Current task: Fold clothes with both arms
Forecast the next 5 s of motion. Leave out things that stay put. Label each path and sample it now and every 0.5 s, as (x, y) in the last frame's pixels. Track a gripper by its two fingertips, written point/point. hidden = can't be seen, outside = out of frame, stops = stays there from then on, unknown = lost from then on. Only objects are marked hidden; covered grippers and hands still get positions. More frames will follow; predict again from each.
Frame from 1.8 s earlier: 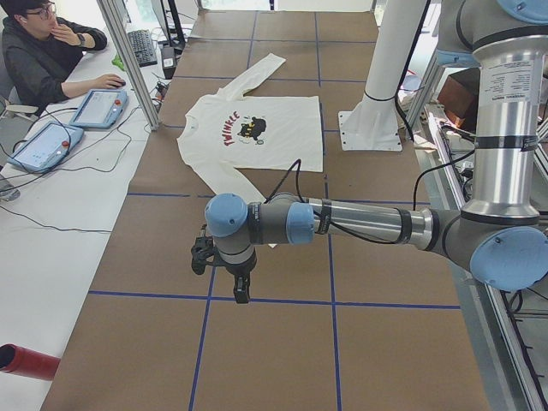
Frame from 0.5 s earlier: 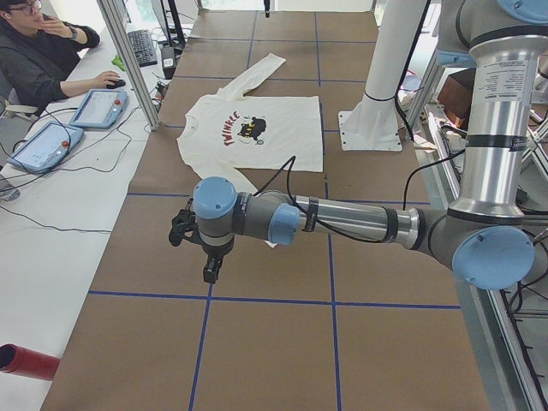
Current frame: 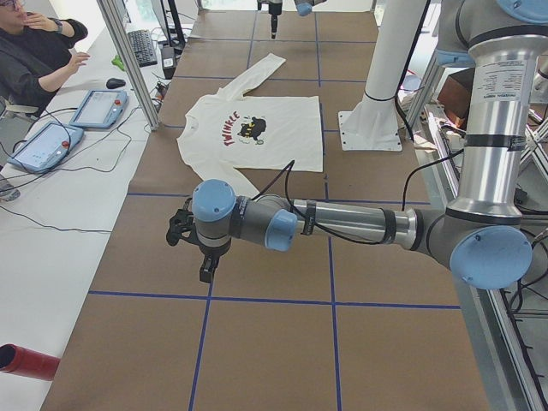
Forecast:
robot's right gripper: (274, 41)/(274, 34) (277, 58)/(278, 51) (276, 61)/(278, 54) (277, 61)/(278, 56) (278, 61)/(279, 58) (278, 60)/(278, 60) (276, 58)/(276, 58) (264, 61)/(264, 61) (242, 75)/(242, 75) (218, 98)/(219, 98) (212, 123)/(213, 123)

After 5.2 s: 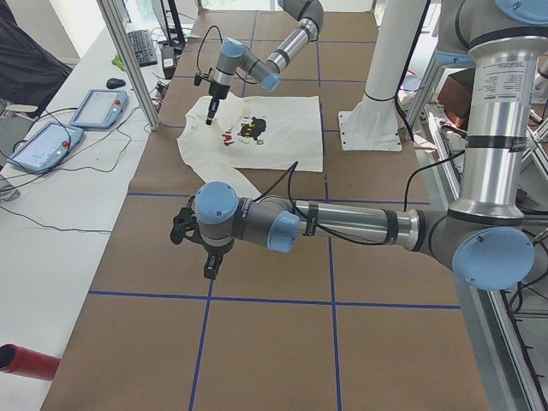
robot's left gripper: (214, 271)/(225, 242) (214, 271)/(225, 241) (214, 271)/(224, 242) (214, 271)/(224, 241) (214, 254)/(221, 226) (242, 235)/(241, 211) (270, 229)/(262, 209) (276, 239)/(267, 220) (279, 245)/(270, 226) (282, 246)/(273, 227) (283, 245)/(275, 227)
robot's right gripper: (208, 125)/(208, 125) (204, 127)/(204, 126) (207, 129)/(207, 129) (209, 132)/(210, 128) (220, 128)/(224, 120) (237, 98)/(240, 87) (249, 64)/(249, 53) (253, 58)/(251, 48) stops

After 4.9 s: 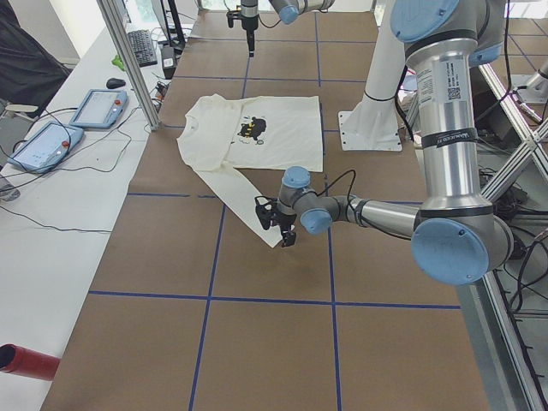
cream long-sleeve shirt with cat print: (246, 146) (246, 146) (246, 146) (246, 145) (246, 144) (246, 141) (246, 138) (247, 135) stops
robot's left gripper: (283, 245)/(274, 226) (284, 244)/(276, 228) (283, 240)/(277, 229) (281, 226)/(280, 225) (276, 206)/(276, 206) (251, 173)/(251, 173) (220, 125)/(220, 125) (218, 88)/(218, 87) (222, 90)/(222, 90) (227, 96)/(226, 90) (230, 104)/(227, 87)
robot's right gripper: (252, 58)/(251, 47) (252, 57)/(251, 47) (253, 57)/(251, 47) (253, 57)/(251, 47) (255, 56)/(254, 46) (264, 51)/(263, 41) (274, 45)/(274, 35) stops

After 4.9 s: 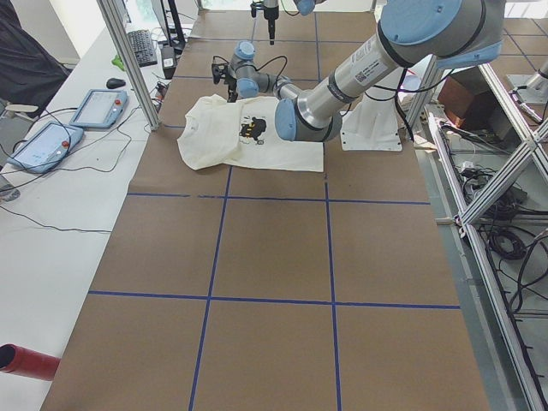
robot's left gripper: (229, 102)/(227, 86) (238, 114)/(236, 97) (254, 128)/(255, 110) (265, 135)/(266, 117) (266, 134)/(268, 116) (266, 134)/(268, 116) (266, 135)/(268, 117) (266, 136)/(268, 118) (268, 140)/(269, 122) (299, 156)/(296, 138) (317, 168)/(311, 152)
robot's right gripper: (273, 45)/(273, 36) (274, 56)/(275, 47) (287, 77)/(289, 69) (311, 95)/(312, 87) (316, 101)/(318, 92) (317, 102)/(318, 94) (316, 102)/(317, 97) (316, 100)/(316, 98) (315, 99)/(315, 98) stops

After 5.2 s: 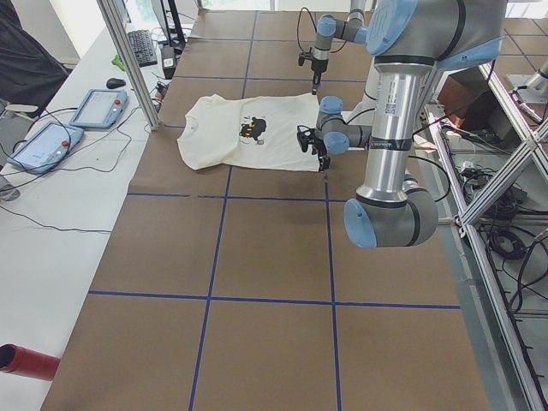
cream long-sleeve shirt with cat print: (248, 133) (248, 133) (248, 133) (248, 133) (252, 132) (257, 131) (262, 130) (273, 128) (285, 126) (283, 127) (275, 129)
robot's left gripper: (320, 170)/(313, 155) (321, 174)/(315, 160) (320, 175)/(316, 165) (320, 173)/(317, 166) (319, 171)/(318, 167) (319, 166)/(318, 165) (332, 151)/(332, 150) (347, 139)/(347, 138) (353, 132)/(352, 131) (339, 132)/(339, 131) (309, 132)/(309, 131)
robot's right gripper: (314, 95)/(314, 95) (314, 95)/(314, 95) (313, 95)/(313, 94) (312, 94)/(312, 94) (312, 94)/(312, 94) (313, 92)/(313, 92) (318, 83)/(318, 83) (329, 73)/(329, 73) (341, 67)/(341, 66) (319, 74)/(319, 74) (290, 73)/(290, 73)

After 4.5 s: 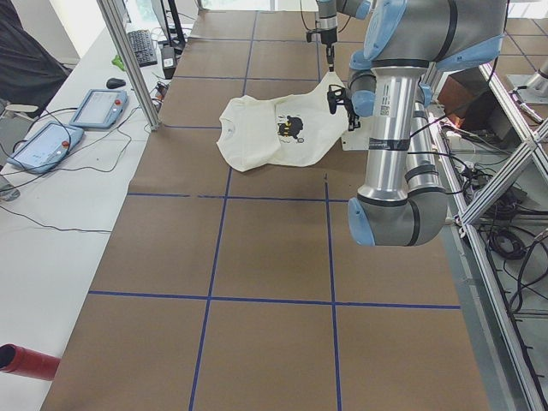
cream long-sleeve shirt with cat print: (283, 127) (275, 129) (266, 130) (259, 132) stops
robot's left gripper: (339, 132)/(339, 131) (309, 132)/(309, 131) (281, 134)/(281, 133) (251, 145)/(251, 145) (238, 160)/(238, 159) (234, 160)/(234, 159) (234, 159)/(233, 157) (233, 160)/(231, 151) (233, 155)/(230, 138) (235, 149)/(232, 132) (235, 148)/(232, 131)
robot's right gripper: (319, 74)/(319, 74) (290, 73)/(290, 73) (268, 73)/(268, 72) (241, 79)/(241, 79) (229, 86)/(229, 86) (227, 88)/(227, 88) (229, 90)/(229, 90) (230, 93)/(235, 89) (250, 91)/(256, 87) (269, 93)/(274, 88) (274, 99)/(278, 93)

